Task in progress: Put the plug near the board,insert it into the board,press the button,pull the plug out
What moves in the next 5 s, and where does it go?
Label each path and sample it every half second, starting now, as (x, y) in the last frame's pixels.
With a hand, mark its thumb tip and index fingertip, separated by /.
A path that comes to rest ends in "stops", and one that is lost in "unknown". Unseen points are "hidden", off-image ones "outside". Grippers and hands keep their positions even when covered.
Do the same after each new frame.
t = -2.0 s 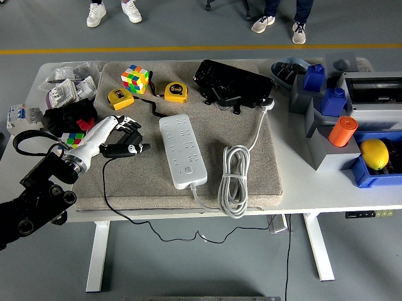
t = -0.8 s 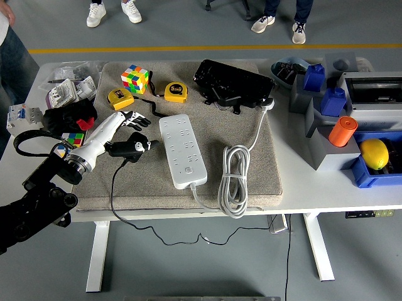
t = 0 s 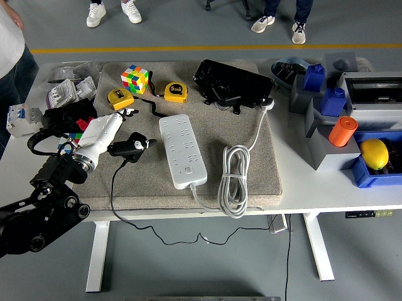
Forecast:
black power adapter plug: (135, 147) (135, 147) (135, 147) (135, 147) (133, 147) (134, 146) (143, 142) (163, 139) (173, 138) (169, 139) (165, 142)
white and black robot hand: (156, 142)/(138, 112) (150, 148)/(130, 121) (148, 154)/(128, 130) (145, 155)/(128, 134) (142, 157)/(131, 136) (142, 156)/(134, 134) (150, 152)/(144, 129) (168, 151)/(167, 126) (176, 150)/(179, 124) (172, 151)/(175, 126) (168, 154)/(171, 130)
human hand: (22, 24)/(21, 31) (14, 28)/(13, 36) outside (54, 6)/(52, 16) (74, 1)/(71, 8) outside (69, 2)/(68, 9) (66, 3)/(68, 9) (117, 43)/(123, 55) (161, 91)/(171, 107) (167, 106)/(178, 121)

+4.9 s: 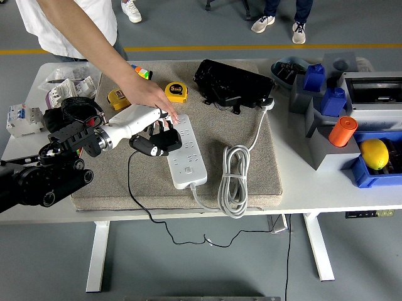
black power adapter plug: (166, 142) (164, 144) (163, 144) (162, 144) (161, 145) stops
white and black robot hand: (168, 154)/(171, 129) (166, 157)/(170, 132) (166, 156)/(169, 131) (165, 156)/(168, 132) (163, 158)/(166, 133) (163, 157)/(166, 133) (162, 157)/(165, 133) (161, 158)/(163, 134) (163, 158)/(163, 133) (170, 155)/(167, 131) (175, 148)/(170, 124)

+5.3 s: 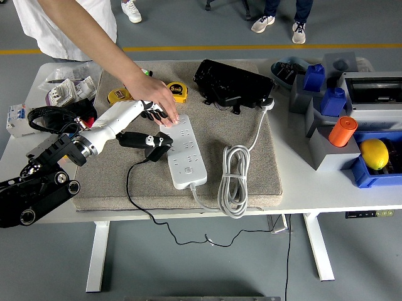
white and black robot hand: (173, 141)/(167, 117) (167, 150)/(158, 130) (168, 153)/(165, 138) (170, 154)/(171, 143) (178, 154)/(171, 138) (185, 154)/(178, 136) (190, 155)/(184, 137) (194, 154)/(187, 136) (195, 148)/(188, 130) (189, 154)/(182, 136) (191, 156)/(184, 139)

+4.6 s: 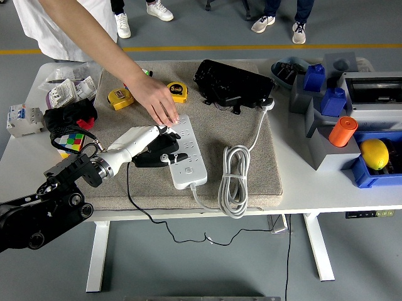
white and black robot hand: (188, 156)/(181, 137) (192, 156)/(185, 139) (193, 151)/(187, 133) (185, 151)/(179, 130) (164, 170)/(167, 137) (167, 183)/(180, 154) (174, 186)/(190, 160) (174, 193)/(190, 167) (175, 193)/(190, 169) stops

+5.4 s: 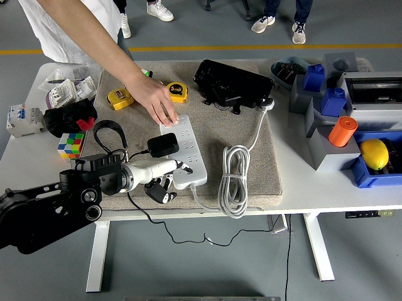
white and black robot hand: (177, 194)/(192, 172) (182, 175)/(195, 150) (190, 155)/(195, 125) (190, 135)/(188, 104) (186, 122)/(182, 92) (184, 120)/(180, 92) (187, 120)/(185, 91) (188, 135)/(189, 104) (180, 170)/(192, 139) (179, 187)/(193, 161) (179, 192)/(192, 167)

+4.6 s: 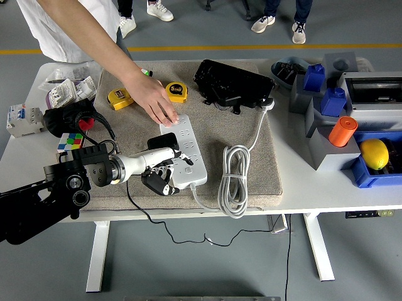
white and black robot hand: (179, 190)/(193, 164) (178, 193)/(192, 167) (177, 195)/(192, 170) (177, 196)/(191, 171) (186, 167)/(197, 140) (192, 147)/(192, 117) (188, 148)/(183, 117) (182, 154)/(178, 123) (177, 155)/(173, 127) (173, 157)/(170, 131) (172, 156)/(170, 133)

